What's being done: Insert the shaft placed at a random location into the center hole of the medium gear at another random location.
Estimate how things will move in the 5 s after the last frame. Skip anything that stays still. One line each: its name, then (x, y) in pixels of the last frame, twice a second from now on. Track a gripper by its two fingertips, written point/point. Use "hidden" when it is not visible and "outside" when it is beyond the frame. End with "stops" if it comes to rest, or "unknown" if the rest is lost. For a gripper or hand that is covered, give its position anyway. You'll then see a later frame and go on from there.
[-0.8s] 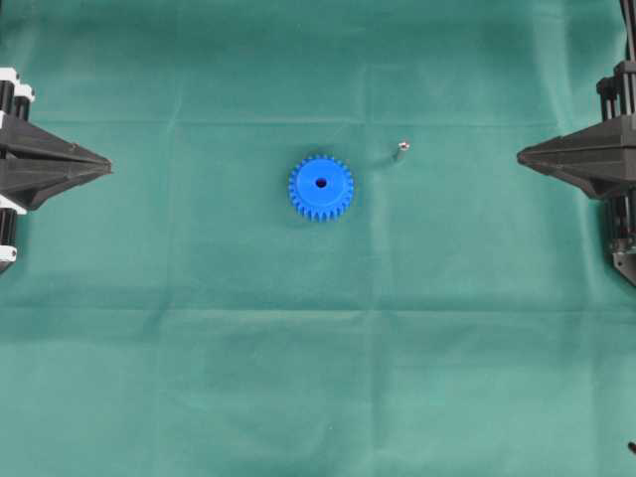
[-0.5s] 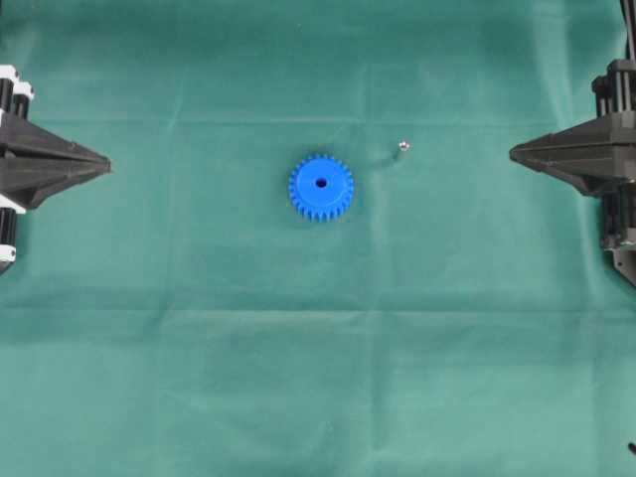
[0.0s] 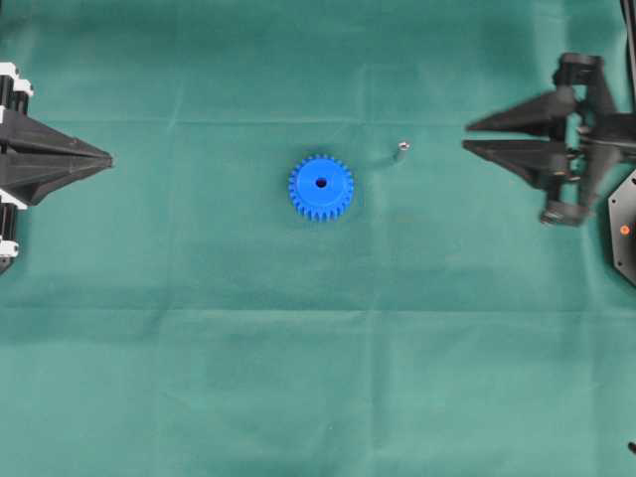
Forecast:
small metal shaft: (401, 151) (401, 151) (401, 151) (401, 151) (402, 145) (404, 130) (404, 129) (379, 144) (339, 162) (323, 169) (321, 172)
robot's right gripper: (453, 149)/(458, 114) (412, 164)/(426, 108) (395, 170)/(409, 118) (397, 150)/(401, 136) (398, 148)/(400, 140) (400, 125)/(402, 116) (401, 124)/(404, 115) (382, 139)/(384, 130) (325, 159)/(326, 150) (316, 166)/(317, 157) (312, 168)/(313, 159)

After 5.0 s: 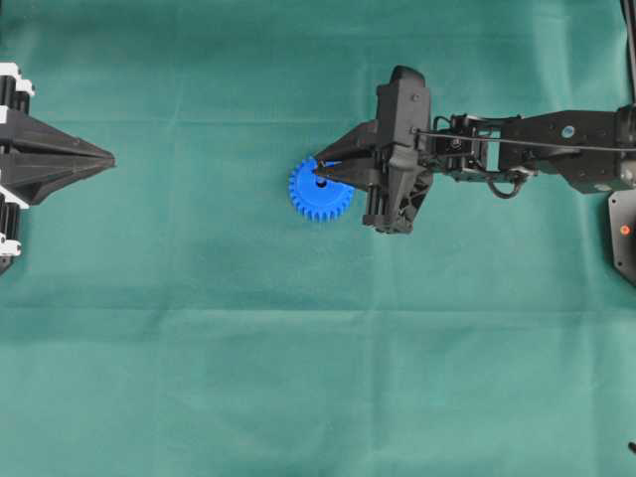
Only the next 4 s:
robot's right gripper: (312, 168)/(313, 159) (311, 177)/(312, 168) (313, 181)/(314, 173) (314, 182)/(315, 174) (312, 195)/(316, 160) (303, 198)/(310, 146) (305, 176)/(313, 117) (325, 180)/(333, 122) (388, 183)/(395, 124)

